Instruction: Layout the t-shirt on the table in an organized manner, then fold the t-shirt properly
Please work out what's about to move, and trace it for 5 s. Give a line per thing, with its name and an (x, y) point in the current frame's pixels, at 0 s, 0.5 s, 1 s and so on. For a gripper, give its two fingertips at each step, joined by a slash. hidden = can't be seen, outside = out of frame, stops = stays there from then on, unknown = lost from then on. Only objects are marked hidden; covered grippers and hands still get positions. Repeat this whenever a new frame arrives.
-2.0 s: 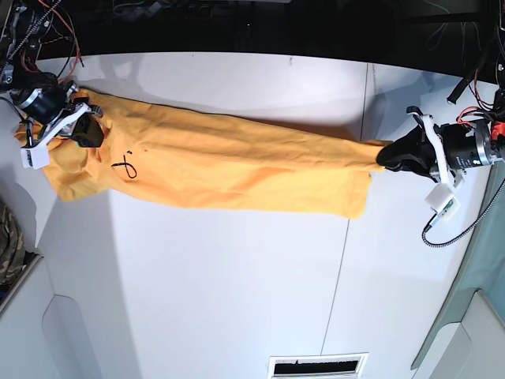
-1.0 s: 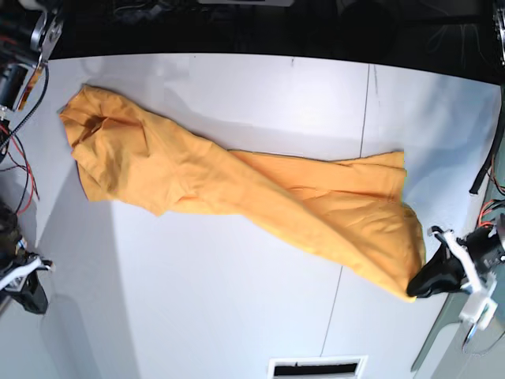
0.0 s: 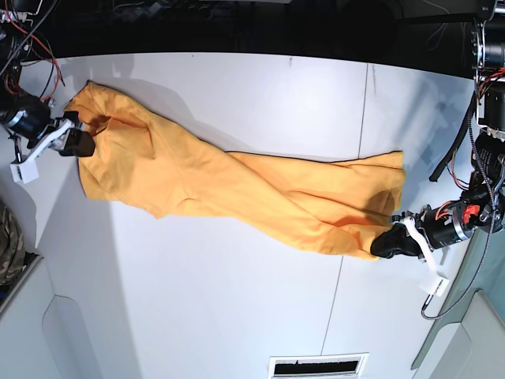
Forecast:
orange t-shirt: (235, 178) (236, 178) (236, 178) (230, 182) (226, 201) (225, 226) (229, 229) (229, 229) (226, 232) (224, 233) (227, 221)
robot's left gripper: (372, 253)/(371, 252) (372, 248)/(371, 247) (372, 248)/(371, 247) (371, 248)/(370, 248) (368, 325)/(367, 325) (365, 298)/(352, 298) (388, 238)/(377, 236) (391, 196)/(378, 192) (371, 186)/(354, 182) (363, 183)/(361, 183) (381, 171)/(380, 170)
robot's right gripper: (92, 158)/(79, 158) (120, 142)/(107, 141) (115, 149)/(114, 149) (105, 189)/(105, 189) (70, 305)/(70, 305) (116, 335)/(89, 331) (113, 235)/(88, 231) (103, 157)/(77, 153) (103, 186)/(81, 176) (111, 192)/(110, 192) (98, 178)/(97, 178)

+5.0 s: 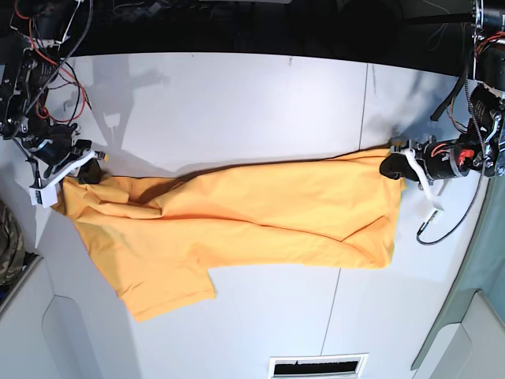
orange t-shirt: (227, 222) (217, 207) (213, 199) (211, 189) (213, 189) (216, 193) (222, 201) (222, 201) (222, 200) (223, 201) (215, 176)
robot's left gripper: (380, 172)/(379, 171) (385, 180)/(383, 179) (397, 183)/(396, 182) (394, 206)/(392, 205) (381, 200)/(380, 199) (377, 200)/(375, 199) (377, 200)/(375, 199) (377, 196)/(376, 195) (377, 198)/(376, 196) (377, 198)/(376, 196) (389, 189)/(388, 188)
robot's right gripper: (99, 183)/(98, 182) (64, 140)/(63, 140) (35, 139)/(35, 139) outside (72, 115)/(58, 109) (91, 155)/(90, 155) (99, 271)/(95, 270) (91, 191)/(75, 185) (104, 157)/(89, 150) (134, 162)/(132, 162) (54, 143)/(52, 143)

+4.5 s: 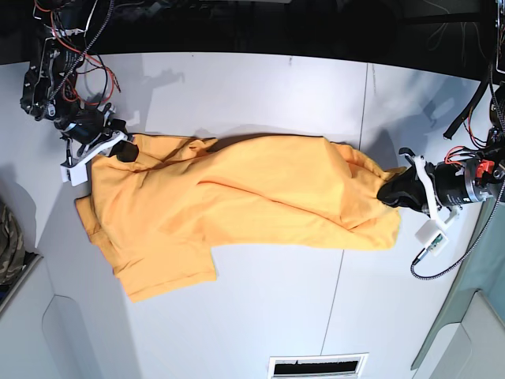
orange t-shirt: (223, 201) (215, 176) (207, 151) (202, 135) (203, 134) (202, 135) (204, 138) (216, 153) (227, 168) (232, 174) (232, 174)
robot's left gripper: (377, 198)/(376, 196) (389, 189)/(388, 188) (376, 124)/(375, 123) (401, 166)/(390, 156) (394, 181)/(381, 172) (375, 184)/(361, 178) (358, 175)/(356, 175) (395, 232)/(394, 231) (407, 232)/(399, 229) (411, 191)/(404, 189) (415, 143)/(403, 137)
robot's right gripper: (134, 162)/(132, 162) (54, 143)/(52, 143) (55, 106)/(45, 104) (61, 109)/(45, 105) (10, 166)/outside (67, 232)/(50, 225) (107, 220)/(100, 219) (108, 273)/(107, 273) (118, 233)/(100, 231) (65, 177)/(49, 171) (82, 112)/(67, 107)

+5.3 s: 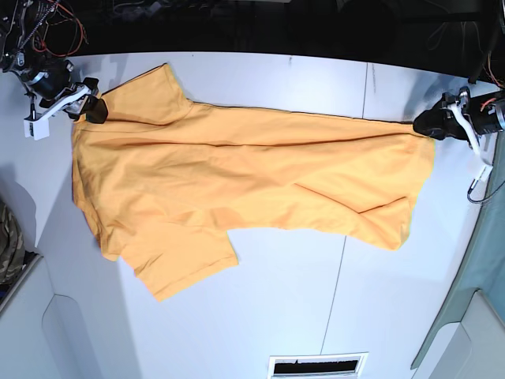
orange t-shirt: (232, 174) (229, 174) (211, 163) (211, 163) (211, 163) (211, 163) (210, 163) (204, 162) (198, 160) (190, 163) (193, 161)
robot's left gripper: (425, 136)/(413, 131) (424, 133)/(411, 127) (412, 135)/(398, 130) (412, 149)/(401, 146) (399, 157)/(398, 156) (398, 240)/(397, 239) (383, 221)/(371, 218) (365, 238)/(353, 231) (348, 232)/(335, 225) (361, 259)/(348, 249) (379, 199)/(366, 189)
robot's right gripper: (110, 118)/(94, 115) (99, 113)/(98, 113) (82, 112)/(81, 112) (82, 113)/(81, 113) (82, 113)/(81, 113) (82, 113)/(81, 113) (82, 113)/(81, 113) (78, 84)/(77, 83) (61, 84)/(60, 84) (63, 75)/(62, 75) (62, 76)/(61, 76)

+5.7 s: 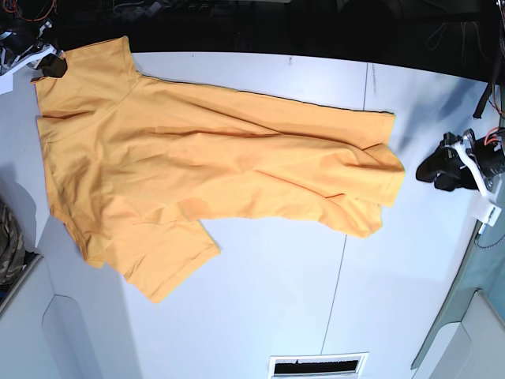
orange t-shirt: (196, 159) (196, 159) (200, 154) (206, 147) (207, 142) (201, 139) (191, 136) (196, 139) (208, 144) (220, 149) (226, 151)
robot's left gripper: (435, 189)/(415, 180) (404, 136)/(384, 132) (371, 110)/(370, 110) (407, 85)/(406, 85) (412, 84)/(400, 74) (431, 183)/(418, 174) (396, 197)/(378, 184) (382, 197)/(365, 192) (369, 231)/(368, 231) (393, 288)/(385, 287) (369, 246)/(358, 245)
robot's right gripper: (61, 77)/(61, 76) (61, 78)/(60, 78) (61, 79)/(60, 79) (57, 81)/(56, 81) (57, 81)/(56, 81) (33, 66)/(24, 62) (28, 85)/(13, 82) (55, 118)/(38, 117) (109, 111)/(92, 111) (109, 110)/(92, 109) (75, 192)/(59, 189)

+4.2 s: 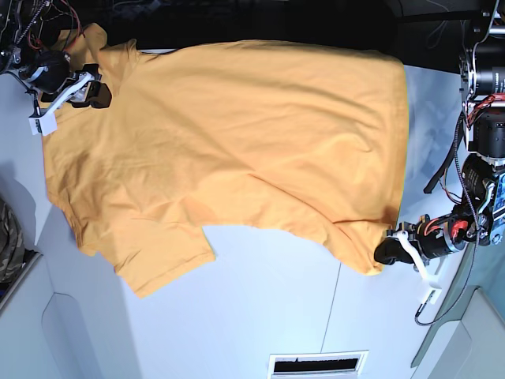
orange t-shirt: (216, 148) (222, 150) (229, 152) (239, 154) (263, 157) (268, 157) (268, 157) (266, 163) (265, 171) (269, 172) (270, 172)
robot's left gripper: (376, 261)/(375, 261) (393, 275)/(378, 273) (348, 217)/(337, 216) (339, 185)/(326, 181) (366, 219)/(353, 217) (337, 246)/(327, 245) (288, 160)/(278, 157) (289, 152)/(278, 149) (288, 151)/(278, 147) (291, 150)/(282, 147) (320, 173)/(311, 169)
robot's right gripper: (109, 109)/(92, 109) (106, 122)/(90, 121) (62, 249)/(45, 241) (109, 219)/(93, 214) (131, 166)/(114, 163) (77, 207)/(61, 201) (118, 226)/(104, 217) (135, 240)/(134, 239) (127, 296)/(102, 288) (116, 248)/(98, 237) (114, 189)/(114, 189)

